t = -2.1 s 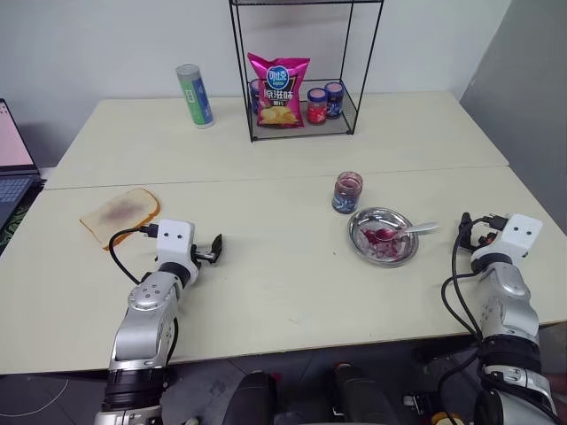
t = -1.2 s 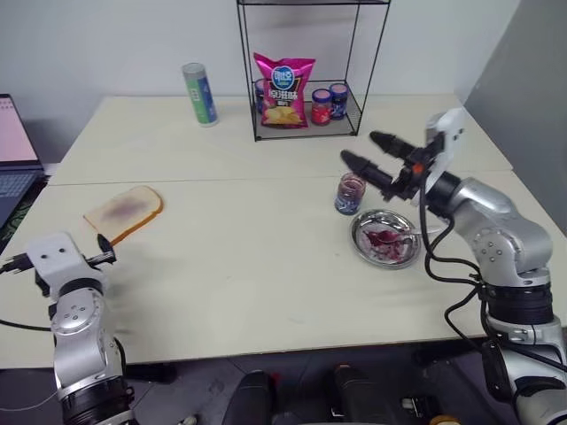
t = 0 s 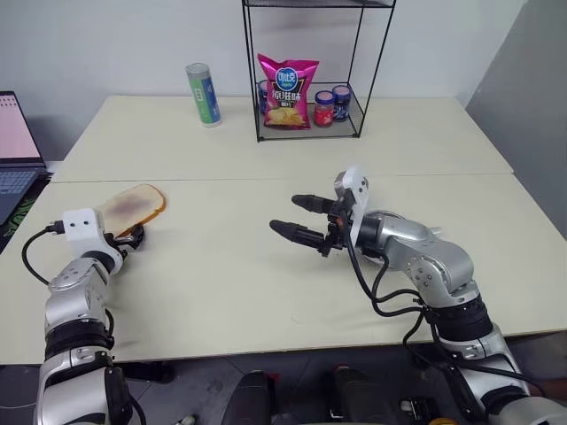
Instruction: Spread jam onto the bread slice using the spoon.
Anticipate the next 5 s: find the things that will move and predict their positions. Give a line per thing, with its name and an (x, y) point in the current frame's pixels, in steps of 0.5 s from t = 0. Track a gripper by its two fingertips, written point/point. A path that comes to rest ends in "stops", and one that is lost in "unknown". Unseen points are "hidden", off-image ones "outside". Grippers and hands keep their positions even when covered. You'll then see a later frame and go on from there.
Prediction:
bread slice: (126, 212) (166, 215) (217, 220) (266, 232) (274, 237) (283, 242) (285, 243) (284, 244) (280, 244) stops
left gripper: (139, 227)/(92, 221) (165, 225)/(135, 221) (200, 225)/(184, 220) (238, 228)/(232, 222) (246, 234)/(239, 226) (253, 240)/(245, 230) (243, 247)/(224, 221) (285, 251)/(266, 216) (327, 249)/(308, 212) (330, 247)/(311, 211) (326, 247)/(306, 211)
right gripper: (269, 224)/(291, 198) (279, 226)/(301, 199) (287, 225)/(309, 197) (297, 226)/(317, 197) (302, 234)/(322, 205) (307, 242)/(327, 213) (326, 238)/(347, 213) (386, 230)/(399, 221) (418, 225)/(421, 220) (421, 221)/(422, 213) (421, 219)/(422, 211)

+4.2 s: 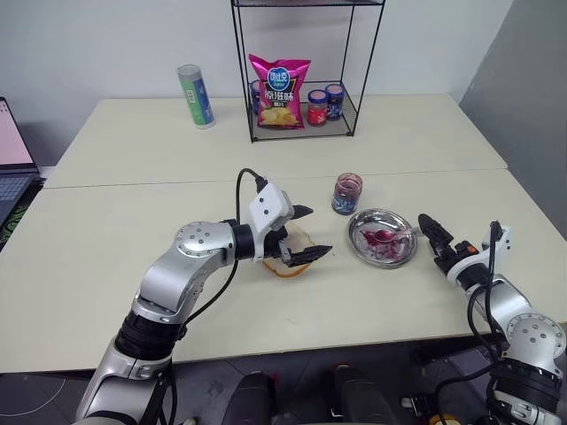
metal spoon: (403, 232) (403, 229) (404, 227) (403, 213) (392, 157) (369, 159) (361, 174) (354, 183) (354, 182) (358, 177) (358, 174)
left gripper: (333, 247)/(314, 211) (329, 247)/(309, 211) (324, 246)/(304, 211) (319, 241)/(299, 206) (314, 218)/(291, 186) (312, 216)/(287, 184) (309, 216)/(283, 185) (306, 216)/(280, 186) stops
right gripper: (421, 223)/(422, 215) (421, 220)/(422, 212) (421, 217)/(422, 209) (420, 202)/(420, 193) (408, 141)/(408, 132) (381, 143)/(379, 135) (366, 160)/(362, 152) (354, 171)/(349, 165) (358, 170)/(353, 162) (366, 164)/(363, 156) (367, 161)/(364, 153)

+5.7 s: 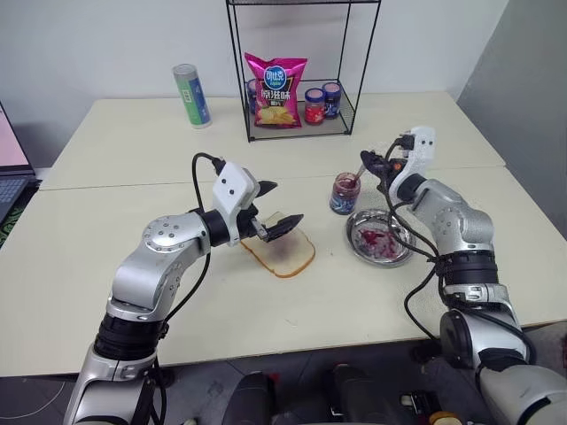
metal spoon: (359, 174) (353, 182) (353, 181) (358, 172) (362, 167) (365, 163) (372, 165) (379, 153) (296, 167) (285, 202) (283, 221)
left gripper: (304, 214)/(277, 184) (304, 214)/(277, 184) (304, 213)/(276, 182) (303, 210)/(276, 179) (302, 208)/(275, 177) (302, 207)/(275, 176) (303, 208)/(276, 177) (307, 201)/(280, 170) (266, 233)/(239, 201) (251, 258)/(221, 231) (243, 269)/(211, 245)
right gripper: (366, 160)/(361, 152) (354, 168)/(349, 161) (360, 166)/(355, 158) (369, 160)/(365, 152) (377, 155)/(374, 146) (380, 150)/(378, 141) (392, 153)/(390, 143) (401, 145)/(402, 135) (313, 148)/(311, 138) (294, 185)/(290, 176) (286, 206)/(282, 198)

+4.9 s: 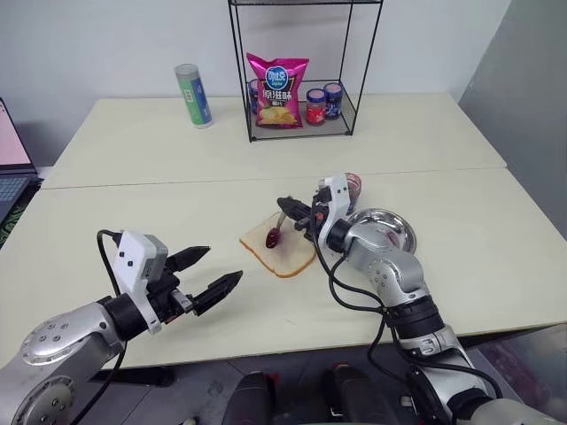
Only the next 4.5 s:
metal spoon: (279, 223) (297, 213) (288, 205) (289, 230) (301, 230) (294, 218) (318, 219) (374, 200) (390, 213) (406, 226)
left gripper: (244, 271)/(211, 248) (243, 260)/(213, 236) (244, 258)/(214, 233) (245, 259)/(214, 233) (244, 257)/(214, 231) (244, 256)/(214, 230) (257, 255)/(228, 227) (308, 257)/(287, 217) (322, 260)/(305, 219) (335, 264)/(322, 221)
right gripper: (283, 207)/(278, 199) (301, 199)/(297, 192) (301, 189)/(299, 181) (303, 215)/(299, 207) (314, 216)/(310, 208) (307, 205)/(303, 197) (330, 205)/(326, 197) (392, 186)/(391, 177) (411, 200)/(409, 190) (430, 215)/(427, 204)

